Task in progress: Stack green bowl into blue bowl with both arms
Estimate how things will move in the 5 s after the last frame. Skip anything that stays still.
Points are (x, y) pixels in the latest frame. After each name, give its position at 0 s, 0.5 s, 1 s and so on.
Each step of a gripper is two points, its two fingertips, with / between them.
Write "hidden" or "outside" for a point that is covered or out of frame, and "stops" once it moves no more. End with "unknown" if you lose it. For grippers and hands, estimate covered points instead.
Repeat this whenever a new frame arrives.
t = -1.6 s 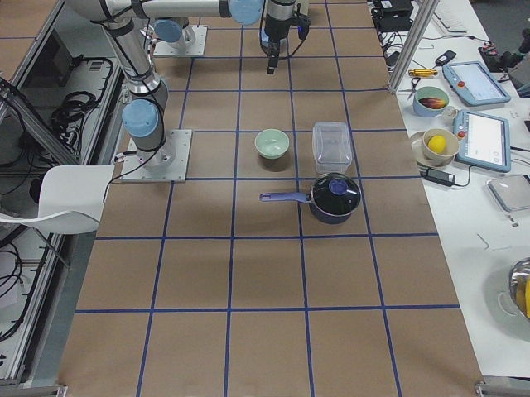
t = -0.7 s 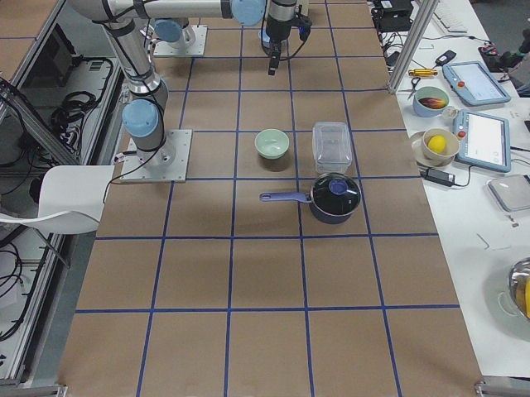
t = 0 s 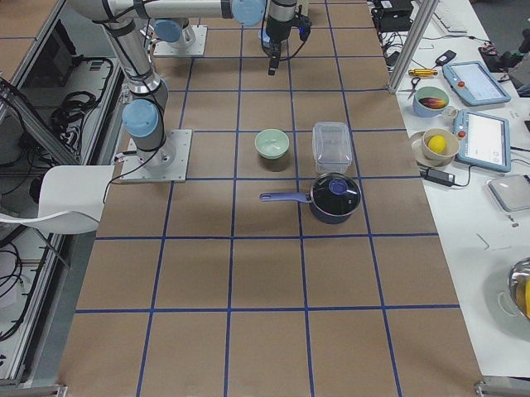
robot's left gripper: outside/(280, 1) outside/(278, 1) outside/(278, 1) outside/(278, 2) outside/(278, 1) outside/(279, 4) (274, 5)/(279, 15) (272, 15)/(276, 25) (270, 22)/(273, 32) (271, 28)/(273, 36) (274, 32)/(274, 32)

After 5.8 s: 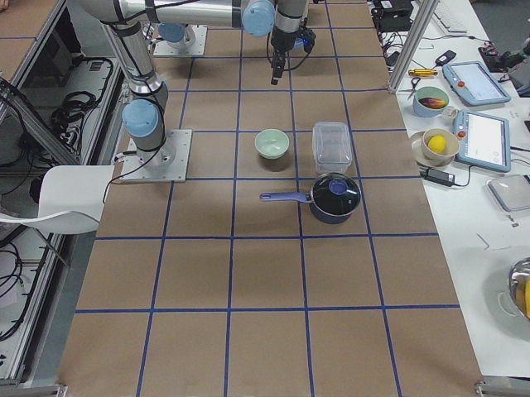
green bowl: (272, 144) (272, 144) (272, 144) (272, 144) (272, 144) (272, 144) (272, 144) (272, 144) (272, 143) (275, 138) (292, 102)
blue bowl: (290, 40) (290, 63) (290, 78) (290, 80) (289, 82) (288, 83) hidden hidden hidden hidden (288, 83)
robot's left gripper: (290, 29)/(290, 30) (291, 55)/(291, 56) (287, 71)/(287, 72) (287, 70)/(288, 73) (296, 31)/(297, 41) (297, 2)/(298, 12) outside/(297, 9) outside/(296, 9) outside/(296, 9) outside/(295, 7) outside
robot's right gripper: (274, 69)/(274, 84) (275, 70)/(275, 85) (275, 70)/(274, 85) (274, 71)/(274, 86) (286, 78)/(286, 93) (288, 97)/(287, 111) (276, 119)/(275, 132) (273, 126)/(271, 138) (270, 136)/(270, 138) (276, 129)/(276, 130) (296, 92)/(295, 92)

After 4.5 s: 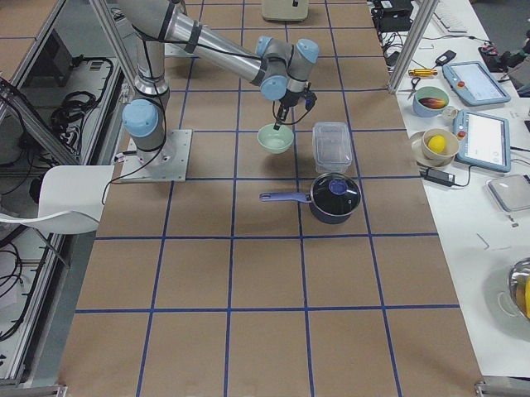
green bowl: (275, 138) (293, 100) (293, 85) (291, 72) (288, 75) (286, 78) stops
robot's left gripper: outside/(295, 7) outside outside outside/(292, 1) outside/(291, 3) outside/(291, 3) outside/(291, 1) outside/(291, 1) outside/(285, 5) outside outside/(272, 0)
robot's right gripper: (277, 127)/(277, 128) (296, 89)/(296, 90) (299, 67)/(299, 68) (294, 64)/(293, 64) (289, 66)/(289, 67) (289, 65)/(287, 69) (295, 53)/(290, 63) (300, 48)/(300, 60) (296, 45)/(299, 60) (286, 50)/(288, 66) (278, 53)/(279, 69)

